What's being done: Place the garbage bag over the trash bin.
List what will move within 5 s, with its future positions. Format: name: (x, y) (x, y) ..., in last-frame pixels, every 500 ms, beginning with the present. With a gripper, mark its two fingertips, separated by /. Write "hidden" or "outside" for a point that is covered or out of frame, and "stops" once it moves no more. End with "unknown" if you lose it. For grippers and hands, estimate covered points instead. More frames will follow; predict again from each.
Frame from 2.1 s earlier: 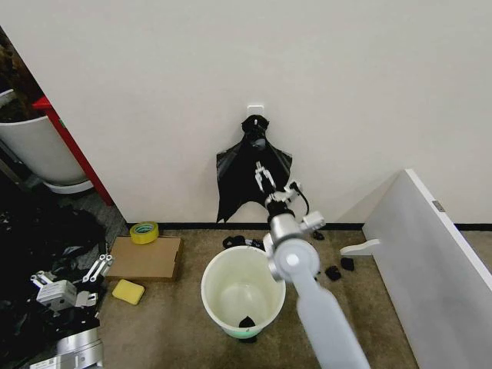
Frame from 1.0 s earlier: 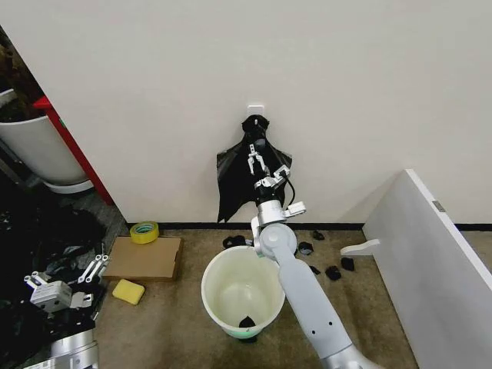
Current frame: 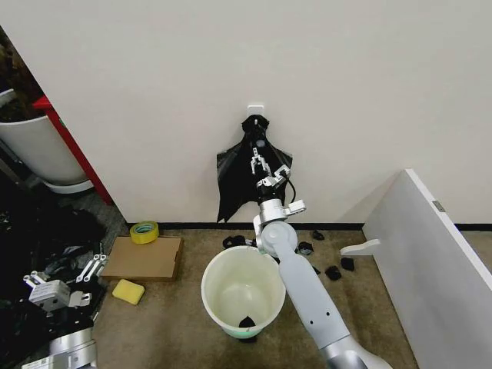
black garbage bag: (252, 171) (250, 172) (248, 175) (248, 182) (248, 189) (249, 195) (249, 194) (249, 193) stops
robot's left gripper: (40, 243)/(91, 231) (40, 244)/(90, 232) (39, 243)/(89, 230) (30, 238)/(82, 226) (29, 237)/(82, 224) (28, 236)/(81, 223) (28, 236)/(82, 223) (30, 234)/(82, 222) (35, 236)/(85, 223) (31, 237)/(82, 224) (47, 225)/(94, 216)
robot's right gripper: (258, 145)/(254, 140) (249, 151)/(249, 151) (237, 178)/(237, 178) (228, 221)/(228, 221) (235, 249)/(235, 249) (240, 270)/(240, 270) (243, 248)/(241, 252) (254, 233)/(242, 252) (259, 214)/(231, 233) (265, 209)/(252, 215) (265, 212)/(265, 212)

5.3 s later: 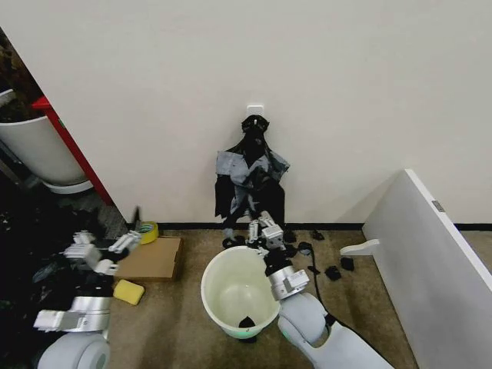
black garbage bag: (248, 189) (243, 190) (245, 191) (246, 193) (245, 194) (243, 198) (237, 206) (239, 215) (241, 223) (241, 239) (247, 259)
robot's left gripper: (100, 209)/(137, 210) (164, 192)/(191, 209) (179, 186)/(203, 203) (206, 195)/(230, 211) (211, 192)/(224, 200) (212, 199)/(212, 200) (199, 212)/(199, 212) (196, 219)/(196, 219) (191, 203)/(191, 203) (209, 227)/(209, 227) (217, 251)/(217, 251)
robot's right gripper: (248, 203)/(247, 203) (226, 207)/(226, 208) (232, 203)/(232, 203) (236, 206)/(236, 206) (235, 211)/(235, 211) (239, 215)/(239, 215) (238, 231)/(238, 231) (239, 235)/(239, 235) (261, 202)/(261, 202) (264, 213)/(264, 213) (277, 230)/(277, 230)

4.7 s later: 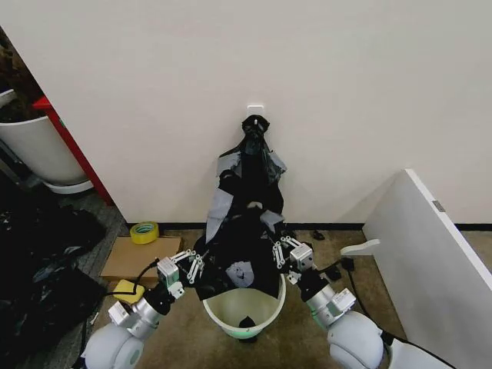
black garbage bag: (241, 248) (251, 266) (248, 282) (245, 294) (241, 300) (241, 299) (242, 300) (242, 304) stops
robot's left gripper: (213, 237)/(213, 237) (225, 259)/(225, 259) (214, 285)/(214, 285) (192, 289)/(192, 290) (188, 312)/(189, 312) (189, 322)/(189, 322) (196, 329)/(196, 329) (197, 329)/(197, 329) (194, 325)/(194, 325) (170, 319)/(186, 324) (148, 330)/(180, 345)
robot's right gripper: (265, 224)/(265, 224) (280, 241)/(280, 241) (287, 287)/(287, 287) (291, 313)/(291, 313) (297, 318)/(297, 318) (296, 308)/(296, 308) (294, 309)/(294, 309) (297, 306)/(296, 306) (287, 307)/(286, 307) (289, 303)/(281, 321) (296, 288)/(284, 322)

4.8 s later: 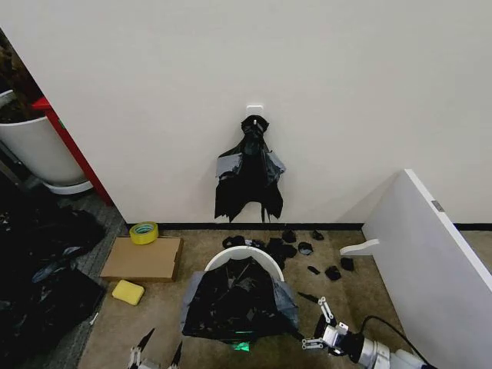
black garbage bag: (239, 304) (239, 304) (239, 304) (239, 304) (241, 302) (249, 303) (253, 304) (251, 296) (250, 280) (257, 283) (260, 284)
pale green trash bin: (243, 292) (243, 292) (243, 292) (243, 292) (245, 291) (250, 292) (257, 293) (263, 289) (264, 281) (270, 284) (272, 285)
robot's left gripper: (155, 330)/(181, 341) (152, 290)/(187, 302) (148, 251)/(185, 256) (137, 248)/(176, 247) (134, 252)/(172, 249) (131, 256)/(169, 252) (129, 253)/(168, 249) (128, 253)/(166, 248) (123, 252)/(163, 247) stops
robot's right gripper: (297, 297)/(286, 325) (300, 246)/(287, 284) (294, 227)/(273, 246) (267, 230)/(257, 254) (261, 237)/(254, 254) (260, 250)/(258, 255) (274, 255)/(273, 256) (301, 273)/(300, 273) (299, 281)/(298, 281) (306, 288)/(305, 287) (322, 271)/(305, 262)

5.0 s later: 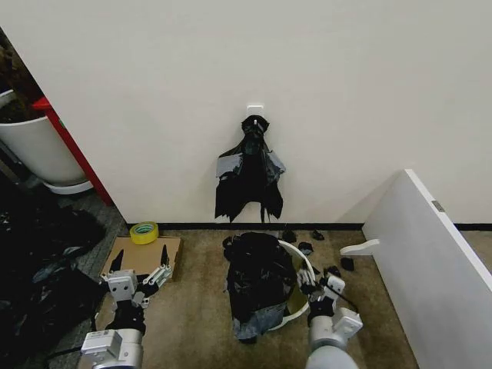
black garbage bag: (260, 284) (260, 284) (260, 284) (261, 284) (261, 284) (261, 284) (260, 284) (259, 284) (256, 280) (251, 272) (249, 257)
pale green trash bin: (272, 285) (272, 285) (272, 285) (272, 285) (272, 285) (272, 285) (272, 285) (272, 285) (266, 284) (255, 287) (238, 282)
robot's left gripper: (123, 252)/(163, 247) (124, 253)/(164, 249) (127, 254)/(166, 250) (133, 256)/(170, 254) (154, 252)/(185, 251) (200, 250)/(227, 249) (232, 256)/(258, 260) (232, 270)/(255, 274) (238, 279)/(246, 281) (222, 266)/(222, 266) (202, 259)/(202, 259)
robot's right gripper: (322, 271)/(305, 262) (295, 258)/(268, 262) (291, 271)/(269, 273) (282, 267)/(277, 267) (288, 261)/(288, 261) (279, 269)/(279, 269) (280, 269)/(279, 269) (278, 270)/(278, 270) (278, 269)/(278, 269) (282, 251)/(282, 251) (302, 244)/(302, 244)

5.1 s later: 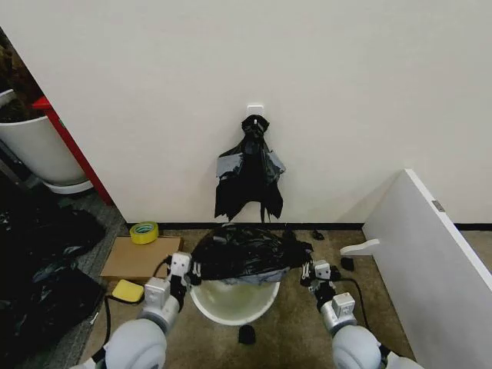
black garbage bag: (248, 254) (245, 254) (243, 251) (241, 242) (241, 242) (241, 243) (240, 246) (245, 244) (247, 243) (248, 253) (250, 264)
pale green trash bin: (234, 280) (237, 264) (236, 257) (234, 245) (234, 245) (234, 246) (236, 243) (244, 244) (245, 247) (247, 257) (249, 268)
robot's left gripper: (200, 254)/(200, 254) (205, 236)/(205, 236) (203, 232)/(203, 232) (200, 231)/(200, 231) (200, 233)/(200, 232) (200, 234)/(200, 234) (199, 232)/(200, 232) (208, 233)/(208, 233) (210, 237)/(211, 237) (210, 248)/(210, 248) (212, 258)/(213, 258)
robot's right gripper: (303, 248)/(303, 248) (284, 274)/(284, 274) (298, 273)/(290, 288) (300, 270)/(285, 299) (278, 270)/(266, 292) (271, 275)/(269, 280) (256, 291)/(256, 291) (252, 297)/(252, 297) (278, 265)/(275, 269) (315, 251)/(307, 270) (342, 208)/(314, 223)

